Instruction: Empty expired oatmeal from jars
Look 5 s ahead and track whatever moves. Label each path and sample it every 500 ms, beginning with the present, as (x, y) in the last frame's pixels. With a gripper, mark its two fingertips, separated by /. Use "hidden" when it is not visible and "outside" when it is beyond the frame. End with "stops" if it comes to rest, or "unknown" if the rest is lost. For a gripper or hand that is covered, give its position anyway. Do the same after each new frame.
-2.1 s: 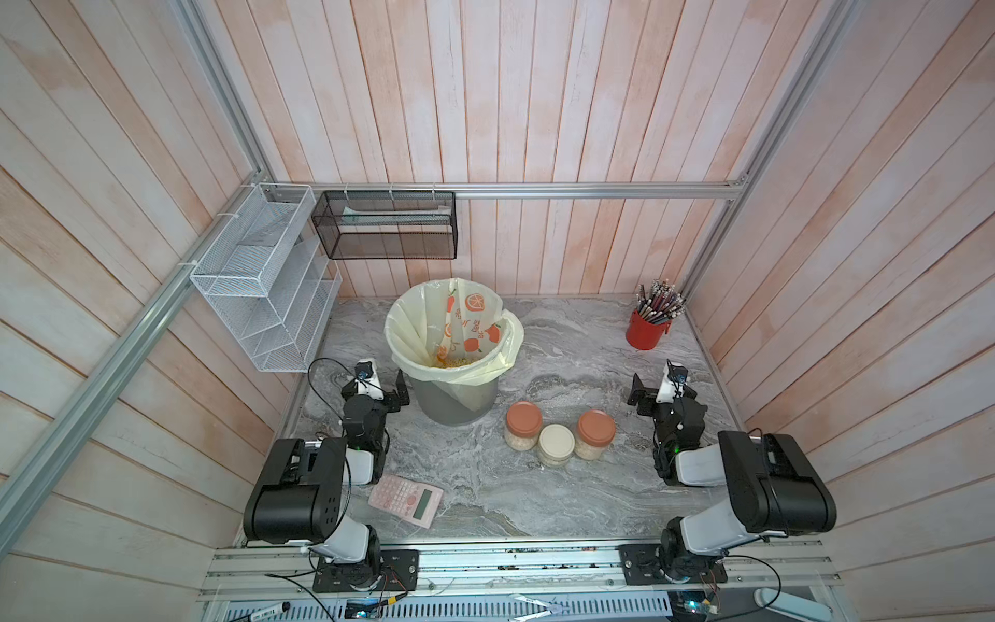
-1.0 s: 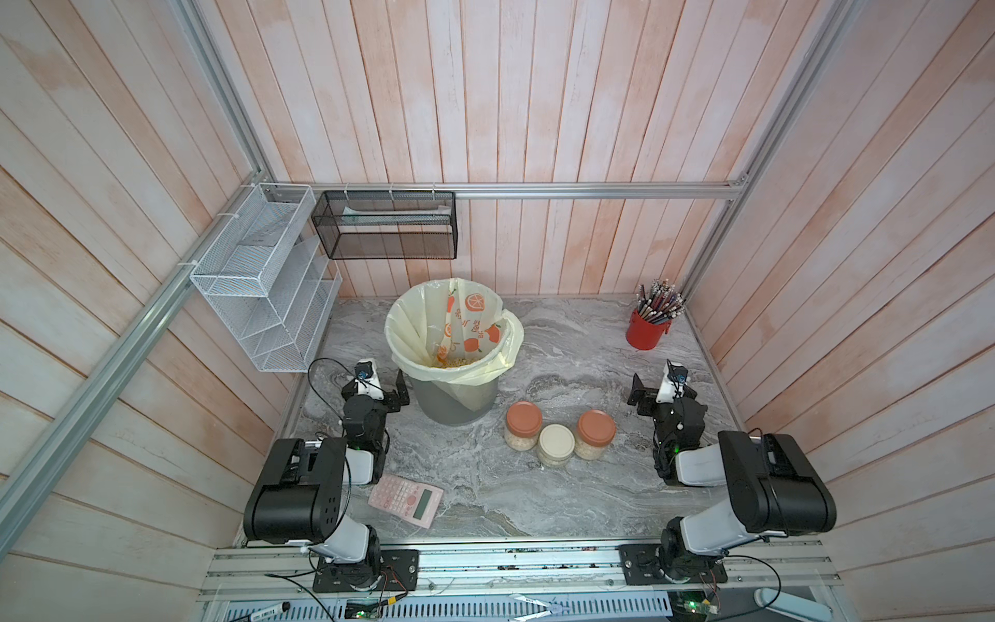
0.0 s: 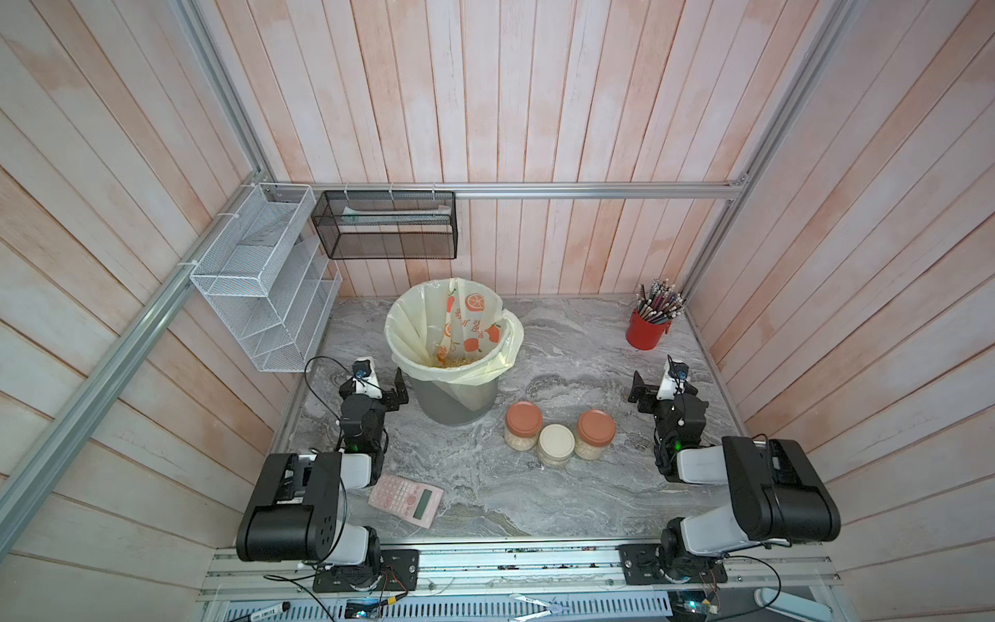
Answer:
clear oatmeal jar: (594, 435) (594, 435) (594, 435) (594, 435) (594, 435) (594, 435) (594, 435) (594, 435) (594, 435) (597, 424) (600, 406)
terracotta jar lid: (595, 426) (595, 426) (595, 426) (595, 426) (595, 426) (595, 426) (595, 426) (595, 426) (595, 426) (602, 413) (609, 393)
left gripper: (355, 369)/(400, 369) (340, 361)/(387, 358) (358, 390)/(396, 379) (406, 414)/(438, 406) (457, 437)/(493, 445) (469, 429)/(507, 443) (479, 426)/(515, 445) (491, 422)/(525, 444) (496, 419)/(529, 442) (514, 414)/(545, 441) (539, 408)/(567, 439)
right gripper: (636, 370)/(679, 370) (644, 355)/(687, 356) (636, 355)/(673, 362) (583, 390)/(602, 386) (577, 417)/(586, 403) (579, 428)/(588, 410) (577, 437)/(588, 412) (574, 439)/(586, 414) (574, 440)/(586, 414) (581, 424)/(594, 402) (590, 400)/(603, 382)

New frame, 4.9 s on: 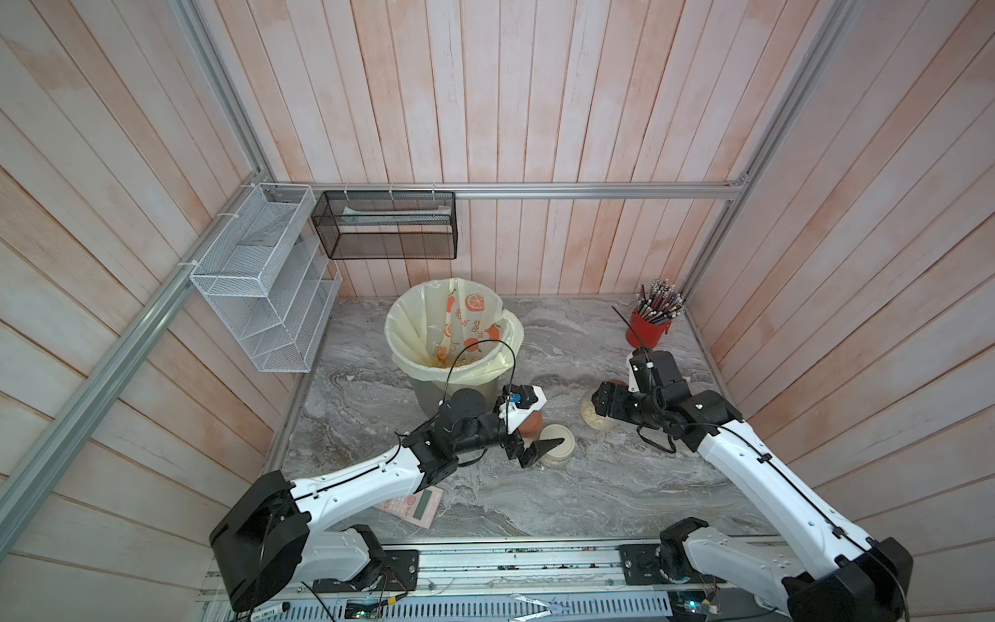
clear oatmeal jar: (602, 407) (587, 399) (583, 401) (582, 399) (580, 397) (579, 397) (579, 397) (581, 394) (584, 388) (579, 386) (570, 383)
terracotta jar lid: (611, 395) (597, 383) (594, 384) (593, 382) (591, 379) (590, 378) (589, 378) (593, 375) (598, 371) (594, 372) (590, 374)
left gripper: (536, 409)/(564, 440) (557, 401)/(581, 435) (566, 392)/(590, 428) (568, 389)/(591, 427) (569, 388)/(592, 426) (570, 386)/(593, 424) (570, 384)/(594, 422) (573, 383)/(598, 419) (574, 377)/(599, 412) (569, 371)/(593, 406) (561, 362)/(583, 403)
right gripper: (592, 401)/(605, 384) (579, 389)/(595, 372) (577, 390)/(594, 371) (577, 388)/(594, 370) (578, 386)/(594, 369) (578, 386)/(594, 369) (578, 387)/(594, 370) (581, 387)/(595, 371) (583, 386)/(598, 374) (600, 376)/(610, 370) (588, 358)/(607, 362)

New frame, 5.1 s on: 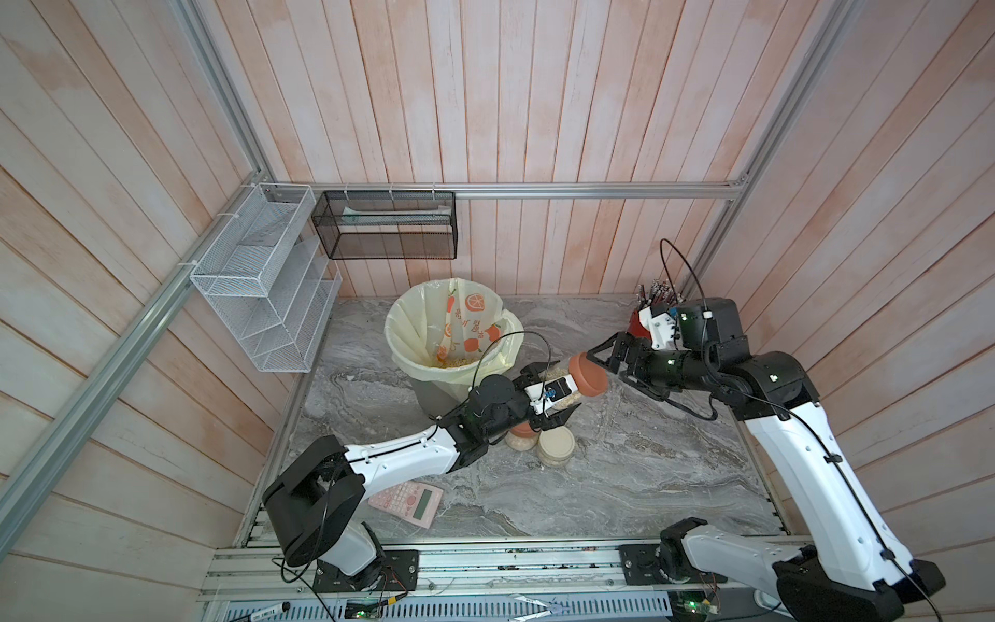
clear oatmeal jar: (569, 383) (566, 381) (564, 381) (564, 381) (564, 382) (561, 388) (555, 390) stops
terracotta jar lid: (589, 375) (586, 373) (586, 373) (586, 373) (585, 374) (578, 377) (570, 376) stops
left gripper: (560, 361)/(581, 403) (558, 358)/(580, 400) (557, 358)/(578, 400) (557, 358)/(578, 400) (556, 359)/(578, 401) (551, 365)/(574, 407) (546, 372)/(569, 412) stops
right gripper: (586, 356)/(606, 361) (574, 358)/(592, 364) (566, 365)/(585, 369) (566, 365)/(584, 369) (565, 365)/(582, 368) (560, 373)/(579, 363) (555, 386)/(580, 358) (559, 396)/(579, 355) stops

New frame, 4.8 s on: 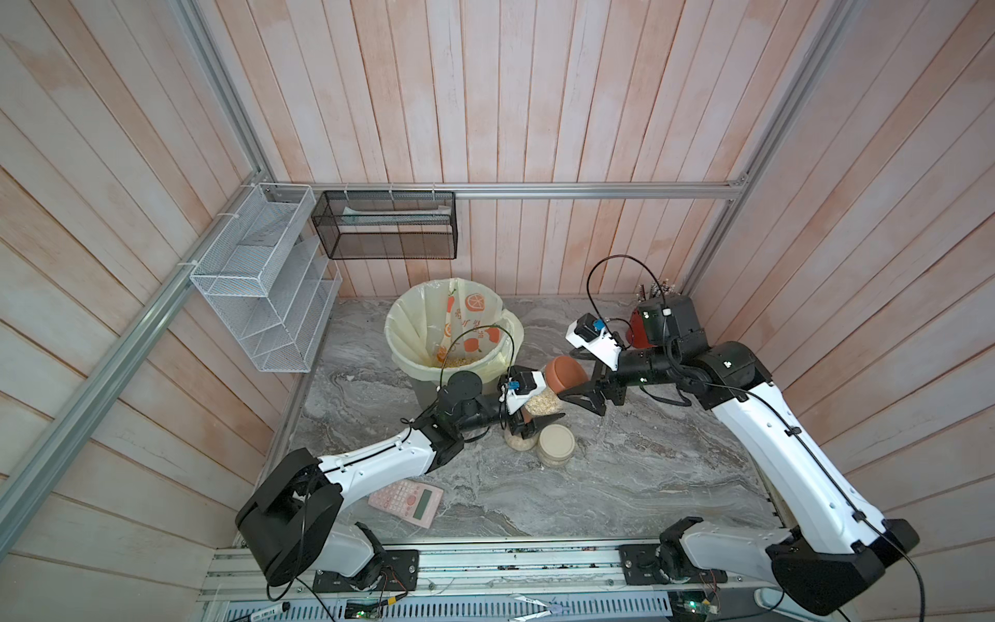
right gripper: (557, 395)/(574, 353) (569, 390)/(589, 353) (581, 385)/(605, 353) (575, 350)/(591, 347) (555, 347)/(574, 351) (544, 351)/(564, 358) (542, 357)/(562, 362) (540, 363)/(560, 364) (538, 365)/(558, 364) (537, 383)/(564, 356) (545, 399)/(567, 355)

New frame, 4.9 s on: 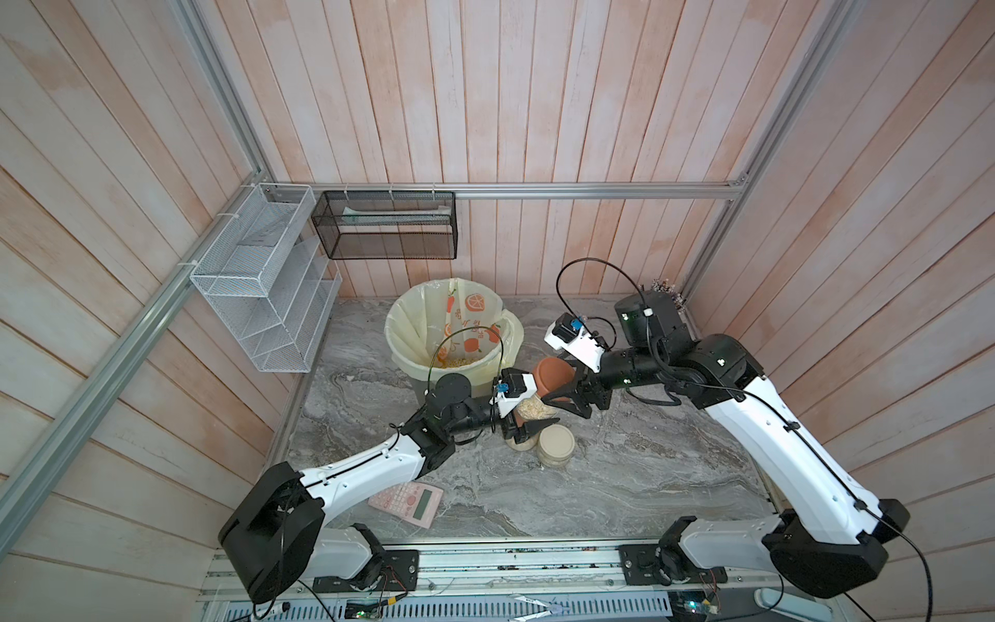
clear oatmeal jar: (538, 400) (530, 401) (522, 403) (511, 407) (500, 413) (495, 415) (492, 415) (487, 411) (481, 401) (475, 387) (473, 379)
terracotta jar lid: (555, 376) (575, 377) (596, 378) (607, 387) (601, 406) (589, 415) (582, 414) stops
left gripper: (532, 381)/(560, 418) (520, 386)/(549, 422) (509, 392)/(538, 425) (496, 397)/(527, 430) (484, 401)/(518, 434) (479, 403)/(514, 435) (476, 402)/(512, 435) (472, 399)/(507, 432) (465, 392)/(502, 419) (458, 380)/(499, 404) (456, 374)/(497, 397)
right gripper: (541, 400)/(563, 355) (560, 395)/(584, 359) (579, 390)/(606, 363) (591, 392)/(614, 374) (584, 404)/(600, 391) (571, 412)/(583, 397) (564, 412)/(574, 396) (560, 407)/(568, 390) (560, 389)/(571, 377) (556, 374)/(573, 371) (526, 376)/(546, 364)

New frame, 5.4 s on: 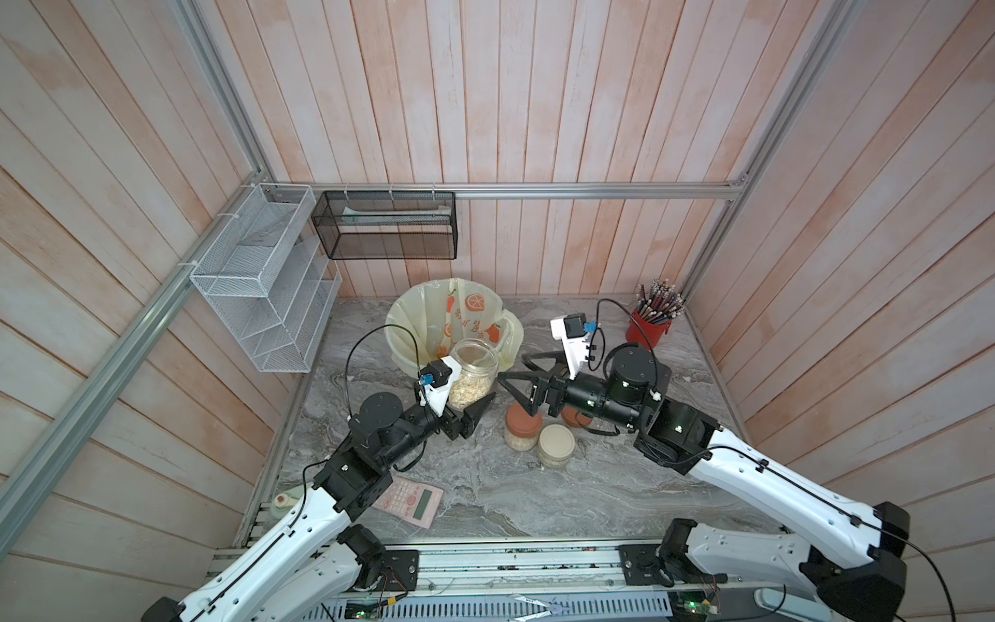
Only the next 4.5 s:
clear oatmeal jar: (471, 373) (472, 372) (469, 367) (463, 360) (457, 351) (451, 336) (450, 332) (461, 321) (464, 310) (463, 309)
left gripper: (454, 370)/(496, 392) (455, 368)/(495, 389) (451, 362)/(489, 383) (445, 358)/(484, 376) (438, 353)/(479, 370) (427, 345)/(473, 365) (422, 344)/(467, 361) (419, 343)/(458, 349) (428, 339)/(449, 337) (432, 338)/(441, 336)
right gripper: (497, 376)/(522, 356) (471, 373)/(500, 351) (456, 369)/(487, 349) (448, 362)/(479, 344) (440, 349)/(469, 337) (427, 327)/(455, 323) (427, 321)/(454, 318) (438, 307)/(463, 311) (445, 290)/(470, 304) (446, 288)/(471, 305)

